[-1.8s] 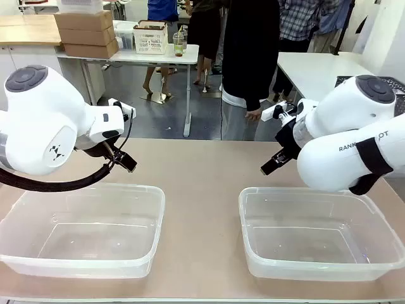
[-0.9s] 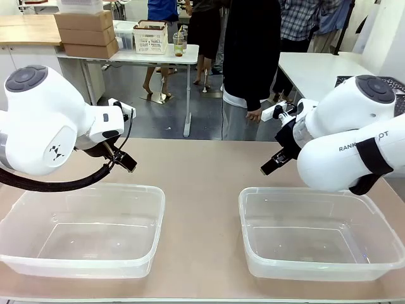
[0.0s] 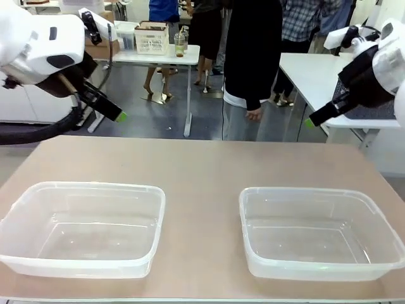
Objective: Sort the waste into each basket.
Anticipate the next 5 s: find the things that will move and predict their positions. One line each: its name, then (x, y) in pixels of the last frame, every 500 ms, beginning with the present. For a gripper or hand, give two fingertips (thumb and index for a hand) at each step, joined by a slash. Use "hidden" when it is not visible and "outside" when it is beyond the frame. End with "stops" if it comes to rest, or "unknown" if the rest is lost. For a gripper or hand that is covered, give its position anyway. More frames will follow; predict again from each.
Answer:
dark grey perforated basket: (373, 100) (373, 100) (352, 120) (330, 139) (325, 148) (325, 153) stops
crushed red can: hidden hidden hidden (319, 130) (320, 139) (321, 148) (324, 149) (330, 145) (335, 142) hidden hidden
crushed red can: hidden hidden hidden (339, 155) (339, 162) (338, 170) (338, 170) hidden hidden hidden hidden
crushed black and silver can: hidden hidden hidden (323, 146) (322, 153) (321, 161) (321, 161) hidden hidden hidden hidden
clear plastic bottle: hidden hidden hidden (301, 137) (300, 144) (299, 150) (299, 150) hidden hidden hidden hidden
hand on the left: (260, 118)/(254, 120) (239, 115)/(235, 118) (220, 122)/(216, 126) (201, 128)/(197, 133) (207, 133)/(203, 137) (232, 129)/(228, 134) (295, 105)/(292, 113) (311, 121)/(310, 131) (327, 138)/(329, 149) (330, 139)/(329, 151) (328, 137)/(325, 149)
hand on the right: outside (318, 74)/(326, 73) (327, 94)/(336, 92) (336, 114)/(347, 111) outside outside outside outside (327, 131)/(349, 145) (326, 128)/(340, 139) (325, 125)/(333, 133)
robot's left gripper: (120, 117)/(97, 96) (114, 121)/(101, 117) (16, 62)/(18, 92) (33, 78)/(33, 103) (28, 79)/(28, 104) (7, 142)/outside outside outside outside outside outside
robot's right gripper: (336, 110)/(308, 123) (339, 122)/(321, 115) outside outside outside (267, 172)/(242, 153) (242, 190)/(213, 179) (187, 202)/(148, 190) (188, 206)/(149, 197) (185, 224)/(149, 210) (174, 233)/(165, 231)

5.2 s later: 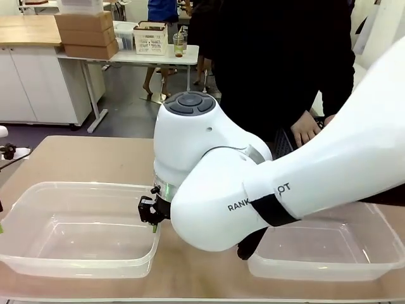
clear plastic bin: (81, 229) (82, 231) (82, 232) (82, 225) (82, 224) (82, 224) (82, 224) (82, 224) (89, 218) (106, 205) (124, 192)
hand on the left: (318, 130)/(316, 142) (313, 129)/(310, 141) (318, 130)/(315, 143) (315, 129)/(311, 141) outside outside outside outside (308, 125)/(304, 137) outside outside
robot's left gripper: outside outside outside (22, 224)/(7, 223) (36, 211)/(19, 212) (29, 184)/(7, 183) (30, 193)/(6, 191) (44, 208)/(29, 206) (40, 198)/(37, 197) (41, 185)/(39, 185) (72, 160)/(71, 160)
robot's right gripper: (183, 236)/(157, 230) (168, 232)/(160, 230) (164, 232)/(163, 231) (166, 232)/(164, 231) (166, 232)/(164, 231) (166, 232)/(164, 232) (165, 232)/(164, 232) (165, 232)/(164, 232) (165, 232)/(164, 231) (173, 215)/(171, 214) (225, 186)/(224, 186)

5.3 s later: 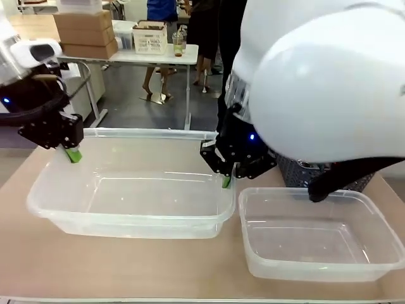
clear plastic bin: (134, 184) (159, 183) (185, 183) (210, 182) stops
crushed red can: hidden hidden hidden (333, 160) hidden (259, 87) (236, 130) (195, 179) (168, 191) (164, 192) (160, 193)
crushed red can: hidden hidden hidden (328, 161) (328, 161) (328, 159) (329, 151) (307, 122) (250, 115) (214, 165) (199, 181)
crushed black and silver can: hidden hidden hidden hidden hidden hidden hidden (328, 161) (328, 160) (326, 144) (267, 92)
hand on the left: outside outside outside outside outside (269, 96)/(269, 111) (234, 114)/(226, 130) (235, 120)/(223, 132) (247, 108)/(243, 120) (227, 122)/(223, 134) (270, 84)/(273, 105)
hand on the right: outside outside outside (323, 154)/(348, 167) (331, 121)/(345, 129) outside outside (330, 136)/(345, 143) outside (327, 145)/(338, 148) outside
robot's left gripper: (79, 159)/(77, 160) (95, 161)/(93, 162) (142, 163)/(140, 163) (145, 167)/(143, 167) stops
robot's right gripper: (229, 186)/(227, 186) (243, 182)/(241, 182) (284, 175)/(282, 175) stops

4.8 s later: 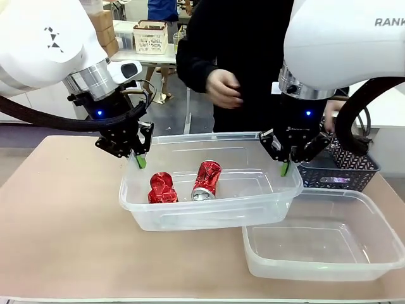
clear plastic bin: (210, 182) (210, 182) (210, 182) (210, 182) (208, 179) (201, 166) (192, 146) (193, 146) (199, 142) (205, 144) (205, 145)
crushed red can: (163, 193) (160, 193) (159, 193) (158, 193) (157, 191) (154, 176) (151, 155) (151, 154) (155, 151) (163, 151) (164, 152)
crushed red can: (206, 181) (199, 181) (190, 182) (184, 183) (182, 181) (178, 166) (173, 144) (174, 143) (177, 140) (185, 142) (186, 144)
crushed black and silver can: (323, 123) (238, 115) (235, 165) (246, 187) (244, 184) (235, 171) (221, 152) (219, 151) (222, 147) (230, 151) (229, 153)
hand on the left: (239, 86)/(241, 96) (248, 112)/(237, 131) (220, 118)/(210, 133) (200, 106)/(207, 118) (173, 102)/(190, 125) (159, 104)/(173, 131) (156, 108)/(162, 132) (156, 108)/(161, 131) (160, 107)/(167, 130) (169, 109)/(176, 132) (171, 110)/(177, 133)
hand on the right: (328, 129)/(335, 127) outside (329, 103)/(332, 110) outside (267, 101)/(258, 127) (261, 106)/(247, 131) (251, 114)/(228, 136) (251, 114)/(228, 135) (248, 104)/(230, 132) (252, 108)/(235, 134) (252, 111)/(235, 135)
robot's left gripper: (145, 166)/(143, 166) (145, 166)/(143, 166) (145, 166)/(143, 166) (145, 166)/(143, 166) (145, 166)/(143, 166) (140, 140)/(138, 140) (140, 135)/(138, 136) (140, 134)/(139, 134) (156, 126)/(132, 131) (159, 118)/(134, 123) (163, 116)/(133, 122)
robot's right gripper: (286, 175)/(284, 175) (286, 175)/(284, 175) (286, 175)/(284, 175) (286, 175)/(284, 175) (286, 175)/(284, 175) (261, 144)/(260, 144) (253, 141)/(252, 141) (254, 139)/(253, 139) (271, 123)/(246, 123) (270, 121)/(245, 117) (278, 126)/(246, 121)

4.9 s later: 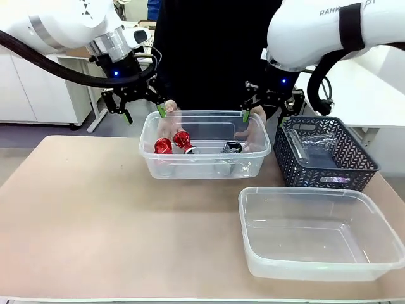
clear plastic bin: (205, 145) (207, 147) (207, 143) (208, 138) (169, 141) (120, 147) (72, 153) stops
crushed red can: (164, 152) (165, 154) (168, 149) (171, 143) (141, 148) (104, 157) (66, 165) stops
crushed red can: (185, 143) (187, 145) (189, 141) (192, 136) (155, 148) (109, 165) (63, 181) stops
crushed black and silver can: (229, 153) (230, 155) (231, 152) (232, 147) (191, 146) (140, 147) (89, 147) (92, 145) stops
clear plastic cup: (318, 141) (318, 141) (318, 141) (318, 141) (318, 141) (318, 141) (318, 141) (318, 141) (318, 141) (328, 145) (336, 150)
clear plastic bottle: (297, 148) (297, 148) (297, 148) (297, 148) (297, 148) (297, 148) (297, 148) (297, 148) (297, 148) (300, 150) (304, 155)
hand on the left: (170, 110)/(177, 133) (172, 112)/(179, 135) (175, 109)/(182, 131) (180, 105)/(185, 126) (141, 109)/(142, 125) (92, 115)/(86, 125) (42, 120)/(30, 125) outside (233, 94)/(227, 103) (327, 140)/(327, 155) (332, 154)/(327, 164)
hand on the right: (252, 110)/(235, 134) (251, 112)/(236, 136) (250, 110)/(238, 134) (250, 108)/(240, 130) outside outside outside outside (297, 130)/(323, 141) (317, 134)/(329, 144) (323, 141)/(332, 146)
robot's left gripper: (163, 116)/(133, 122) (163, 116)/(133, 123) (157, 110)/(125, 116) (133, 143)/(98, 141) (197, 185)/(154, 186) (255, 234)/(207, 234) (254, 229)/(211, 229) (256, 221)/(218, 221) (256, 228)/(224, 228) (249, 235)/(231, 234) (242, 236)/(237, 235)
robot's right gripper: (278, 126)/(246, 121) (277, 126)/(245, 121) (309, 111)/(275, 103) (377, 144)/(335, 136) (398, 171)/(353, 171) outside/(374, 187) (403, 206)/(363, 213) (402, 218)/(363, 225) (395, 227)/(365, 232) (388, 233)/(371, 236) (382, 234)/(377, 235)

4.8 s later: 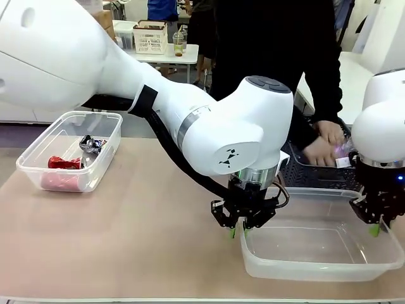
clear plastic bin: (318, 234) (316, 233) (315, 232) (275, 216) (234, 201) (217, 183) (214, 179) stops
clear plastic cup: (339, 148) (331, 153) (324, 158) hidden hidden (327, 145) (322, 138) (302, 131) (258, 126) (219, 138) (187, 175)
clear plastic bottle: (302, 153) (305, 156) (308, 160) hidden hidden (320, 160) (320, 160) (320, 159) (322, 156) (327, 147) (261, 80)
hand on the left: (336, 156)/(332, 167) (325, 150)/(321, 161) (314, 144)/(311, 155) (306, 140)/(303, 149) (299, 136)/(295, 144) outside (316, 124)/(313, 134) (299, 119)/(293, 128) (255, 119)/(243, 124) (217, 127)/(205, 131) (243, 70)/(238, 84)
hand on the right: (325, 139)/(333, 144) (321, 144)/(331, 149) (318, 148)/(330, 154) outside outside (329, 129)/(342, 144) (327, 126)/(339, 140) (326, 126)/(340, 136) (321, 131)/(339, 145) (319, 129)/(337, 143) (267, 80)/(277, 101)
robot's left gripper: (240, 236)/(237, 235) (243, 234)/(241, 233) (225, 233)/(222, 233) (153, 208)/(150, 208) (151, 206)/(149, 206) (148, 180)/(146, 180) stops
robot's right gripper: (386, 234)/(374, 236) (381, 230)/(379, 231) (396, 233)/(394, 234) (316, 199)/(314, 199) (313, 199)/(311, 199) (287, 184)/(284, 184) stops

